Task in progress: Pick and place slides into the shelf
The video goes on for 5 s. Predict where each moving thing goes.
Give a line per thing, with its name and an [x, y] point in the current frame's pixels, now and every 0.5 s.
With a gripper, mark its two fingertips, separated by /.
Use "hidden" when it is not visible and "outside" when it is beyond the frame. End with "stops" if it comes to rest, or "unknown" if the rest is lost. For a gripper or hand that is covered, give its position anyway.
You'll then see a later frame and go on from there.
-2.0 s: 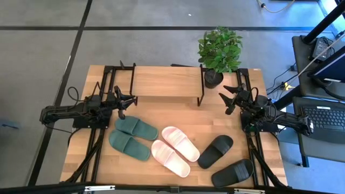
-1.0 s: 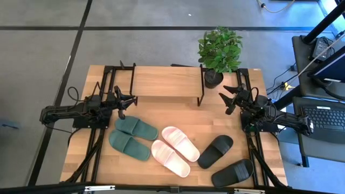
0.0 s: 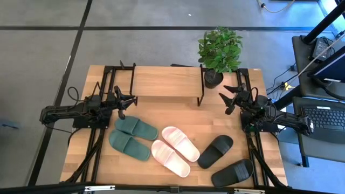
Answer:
pink slide: [181, 144] [181, 144] [181, 144] [181, 144] [181, 144] [181, 144] [181, 144] [181, 130] [182, 112] [183, 97] [185, 88]
robot's right gripper: [220, 93]/[223, 86] [216, 96]/[219, 88] [204, 108]/[205, 99] [195, 131]/[194, 122] [187, 137]/[186, 129] [184, 143]/[182, 135] [181, 140]/[180, 133] [180, 135]/[180, 135] [183, 117]/[183, 117] [189, 79]/[189, 79] [192, 71]/[192, 71]

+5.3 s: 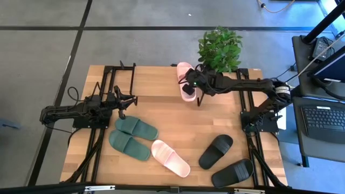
robot's right gripper: [191, 72]/[191, 72] [194, 70]/[194, 70] [196, 72]/[197, 72] [195, 72]/[196, 70] [194, 73]/[198, 68] [192, 75]/[197, 70] [186, 85]/[190, 78] [179, 122]/[179, 113] [177, 148]/[174, 140] [173, 155]/[169, 148] [169, 152]/[167, 148]

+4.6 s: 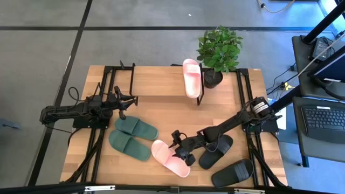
pink slide: [170, 158] [170, 158] [171, 156] [171, 125] [171, 95] [172, 77] [175, 77] [176, 77] stops
robot's right gripper: [172, 155]/[169, 148] [169, 152]/[167, 148] [167, 148]/[167, 148] [166, 122]/[166, 121] [174, 76]/[174, 76] [175, 67]/[175, 67] [179, 69]/[179, 69] [181, 68]/[181, 68] [181, 67]/[181, 67] stops

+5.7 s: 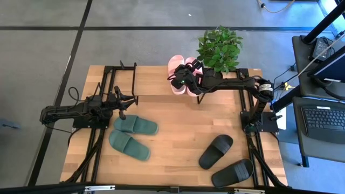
robot's right gripper: [181, 67]/[183, 65] [179, 69]/[182, 66] [177, 71]/[183, 65] [174, 74]/[180, 67] [179, 99]/[183, 90] [189, 133]/[192, 123] [197, 146]/[203, 138] [217, 165]/[226, 163] [230, 178]/[238, 177] [233, 174]/[240, 173] [238, 173]/[245, 171]

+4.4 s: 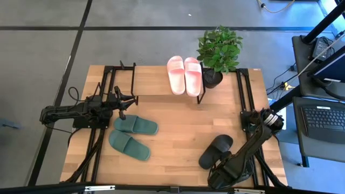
black slide: [233, 173] [233, 173] [233, 173] [233, 176] [211, 172] [189, 128] [190, 120] [191, 114] stops
robot's right gripper: [232, 175]/[240, 174] [236, 173]/[243, 171] [239, 172]/[244, 171] [243, 175]/[243, 175] [211, 162]/[211, 162] [192, 119]/[192, 119] [193, 108]/[193, 108] [191, 109]/[192, 107] [191, 112]/[193, 106] [190, 129]/[191, 121] [189, 148]/[190, 139]

